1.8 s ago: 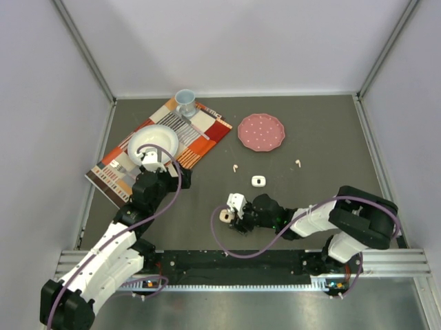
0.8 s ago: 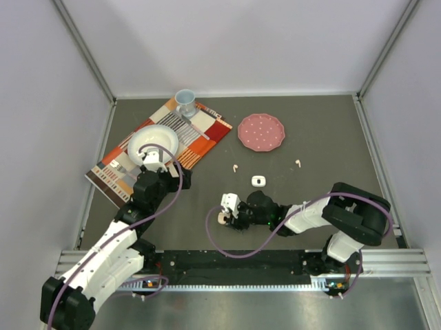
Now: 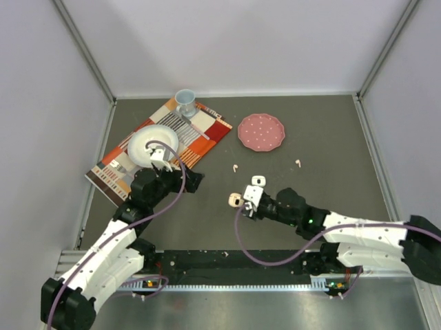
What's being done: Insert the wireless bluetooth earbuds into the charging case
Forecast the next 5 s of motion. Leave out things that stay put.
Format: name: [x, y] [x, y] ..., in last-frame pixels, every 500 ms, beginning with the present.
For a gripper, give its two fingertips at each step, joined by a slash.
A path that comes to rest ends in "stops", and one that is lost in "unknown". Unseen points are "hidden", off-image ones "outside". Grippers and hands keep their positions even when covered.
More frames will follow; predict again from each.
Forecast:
cream earbud charging case: [236, 200] [242, 195] [241, 194] [241, 193] [242, 192] [239, 191] [215, 189] [206, 187] [208, 188] stops
robot's left gripper: [184, 172]/[203, 174] [214, 183]/[221, 192] [232, 191]/[238, 200] [242, 192]/[246, 199] [244, 192]/[246, 195] [241, 192]/[243, 195] [216, 187]/[219, 192] [209, 183]/[212, 190] [211, 185]/[214, 191] stops
robot's right gripper: [236, 205]/[240, 195] [242, 199]/[246, 188] [240, 200]/[244, 188] [239, 200]/[243, 188] [240, 198]/[244, 187] [238, 202]/[250, 179] [241, 185]/[260, 169] [222, 188]/[236, 182] [213, 188]/[224, 189] [209, 186]/[215, 189] [210, 187]/[214, 191]

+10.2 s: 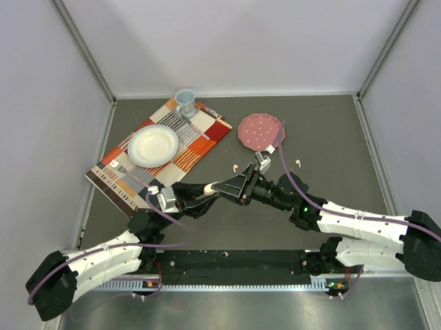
robot's left gripper: [217, 183]/[221, 192] [217, 183]/[221, 192] [217, 183]/[221, 191] [217, 182]/[221, 192] [217, 183]/[222, 192] [218, 185]/[221, 191] [210, 181]/[213, 187] [213, 185]/[216, 192] [217, 190]/[220, 197] [218, 191]/[220, 198] [220, 195]/[222, 202]
robot's right gripper: [213, 186]/[215, 190] [213, 186]/[215, 190] [213, 187]/[214, 191] [212, 187]/[214, 191] [213, 186]/[215, 190] [214, 187]/[216, 190] [216, 185]/[227, 187] [224, 193]/[238, 181] [220, 195]/[235, 183] [219, 196]/[234, 185] [218, 188]/[234, 179]

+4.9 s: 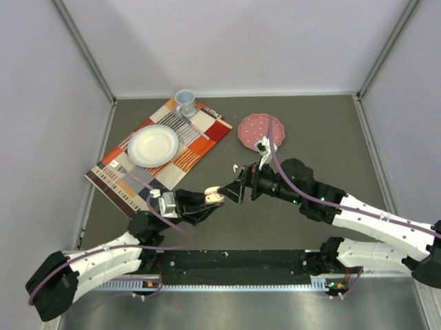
cream earbud charging case: [214, 196] [214, 195] [209, 193] [204, 191] [202, 192] [200, 190] stops
robot's left gripper: [220, 195]/[222, 202] [221, 195]/[223, 202] [215, 192]/[218, 199] [210, 190]/[213, 197] [208, 191]/[211, 197] [206, 189]/[209, 195] stops
robot's right gripper: [219, 189]/[234, 180] [221, 183]/[237, 174] [272, 145]/[296, 149] [286, 157]/[308, 155] [295, 162]/[307, 160] [293, 161]/[303, 159] [293, 161]/[303, 159] [292, 162]/[301, 160] stops

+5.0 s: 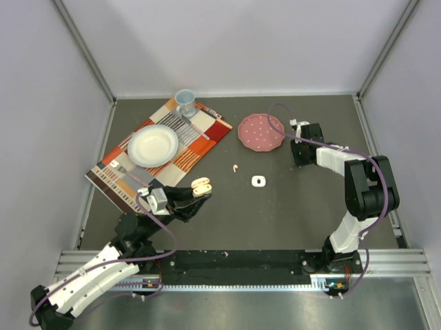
robot's right gripper: [295, 163]/[300, 162] [294, 162]/[300, 161] [294, 161]/[300, 160] [294, 161]/[300, 160] [295, 161]/[300, 160] [295, 161]/[300, 160] [296, 162]/[301, 161] [296, 162]/[301, 161] [298, 163]/[300, 163] [291, 148]/[293, 147] [267, 154]/[269, 152]

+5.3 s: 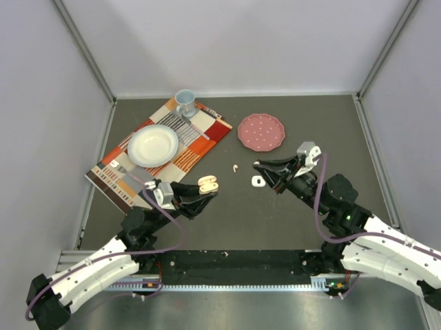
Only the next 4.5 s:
cream wireless earbud: [256, 163] [241, 169] [225, 176] [215, 181] [208, 185] stops
robot's right gripper: [255, 163]/[257, 161] [228, 179]/[230, 177] [221, 178]/[223, 176] [214, 179]/[216, 177] [206, 184]/[208, 182] stops

